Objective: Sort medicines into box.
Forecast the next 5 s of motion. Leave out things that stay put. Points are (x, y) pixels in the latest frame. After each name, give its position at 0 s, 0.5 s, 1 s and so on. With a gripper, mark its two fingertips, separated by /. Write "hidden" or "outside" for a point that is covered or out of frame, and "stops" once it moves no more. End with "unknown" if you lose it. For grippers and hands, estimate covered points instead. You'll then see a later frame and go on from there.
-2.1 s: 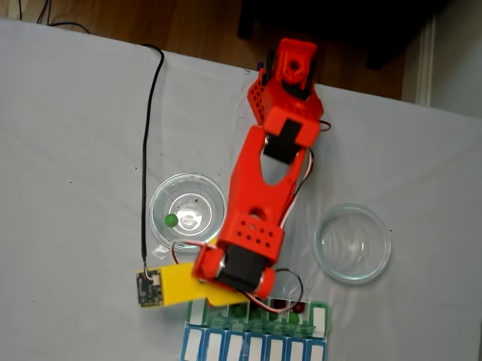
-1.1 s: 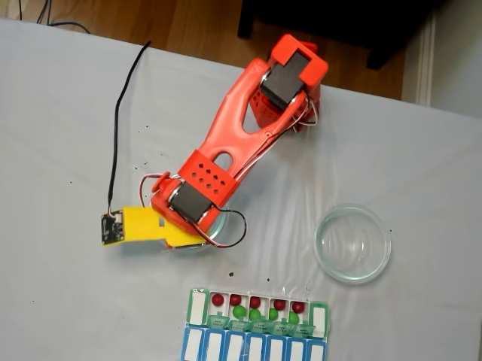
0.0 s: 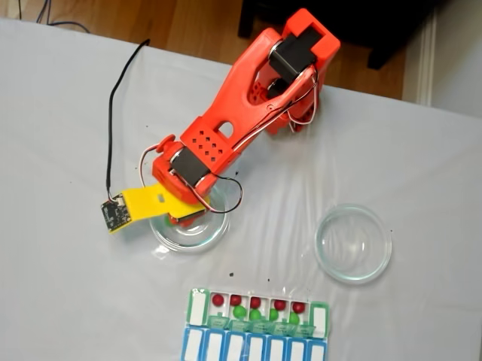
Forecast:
red robot gripper: (169, 220)/(183, 220) (170, 219)/(182, 226) (170, 215)/(181, 229) (167, 216)/(175, 235) (167, 218)/(175, 238) (168, 220)/(176, 236) (170, 221)/(177, 235) (172, 220)/(179, 232) (176, 216)/(183, 226) (179, 220)/(186, 230) (188, 241)/(197, 250)

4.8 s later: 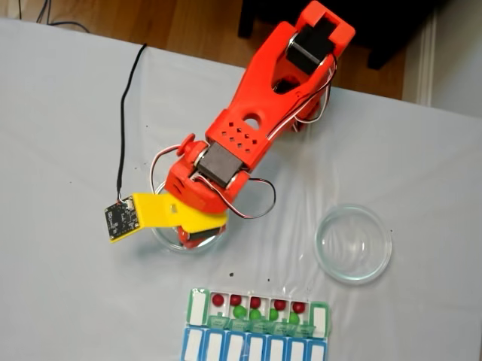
green Friday lid: (218, 323) (218, 323) (218, 323) (218, 323) (218, 323) (217, 324) (216, 330) (214, 337) (214, 342) (214, 338) (217, 324)
red robot gripper: (181, 229)/(188, 238) (199, 260)/(209, 266) (209, 281)/(219, 287) (209, 295)/(219, 300) (209, 303)/(219, 307) (208, 308)/(219, 312) (210, 311)/(222, 315) (210, 314)/(222, 317) (207, 316)/(223, 320) (208, 314)/(225, 318) (213, 304)/(227, 307)

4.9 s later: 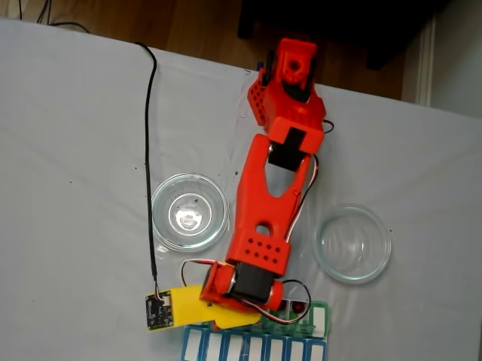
red robot gripper: (214, 308)/(228, 311) (212, 290)/(224, 293) (241, 300)/(252, 303) (271, 310)/(280, 312) (296, 323)/(303, 325) (312, 340)/(319, 343) (310, 338)/(316, 340) (307, 334)/(313, 336) (304, 322)/(310, 324) (300, 313)/(307, 315) (300, 312)/(306, 314)

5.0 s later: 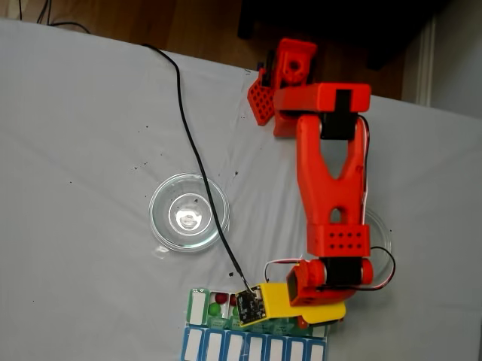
red robot gripper: (300, 312)/(306, 314) (300, 311)/(306, 314) (298, 328)/(304, 330) (287, 342)/(293, 344) (284, 328)/(290, 330) (285, 313)/(291, 315) (286, 304)/(292, 306) (280, 312)/(286, 314) (272, 324)/(278, 327) (264, 337)/(270, 339) (266, 325)/(272, 327)

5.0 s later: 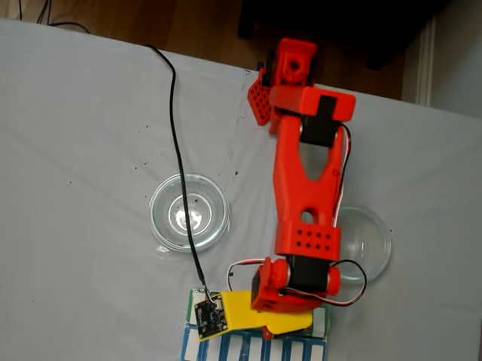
red robot gripper: (266, 325)/(272, 327) (270, 302)/(276, 304) (270, 312)/(276, 314) (264, 317)/(270, 319) (257, 319)/(263, 321) (247, 318)/(253, 320) (238, 316)/(244, 318) (239, 308)/(245, 310) (238, 312)/(244, 314) (233, 325)/(239, 328) (231, 320)/(237, 322)

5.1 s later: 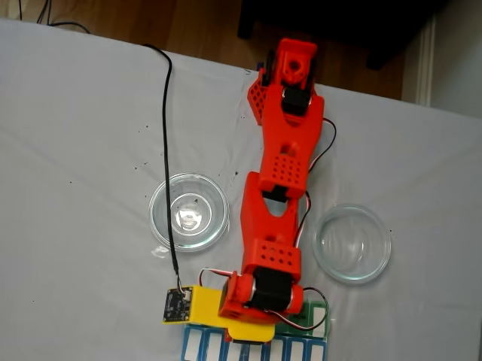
red robot gripper: (230, 319)/(236, 321) (230, 325)/(236, 328) (260, 311)/(266, 313) (267, 321)/(273, 323) (219, 344)/(225, 347) (215, 332)/(221, 335) (213, 325)/(219, 328) (219, 305)/(225, 308) (214, 295)/(221, 298) stops

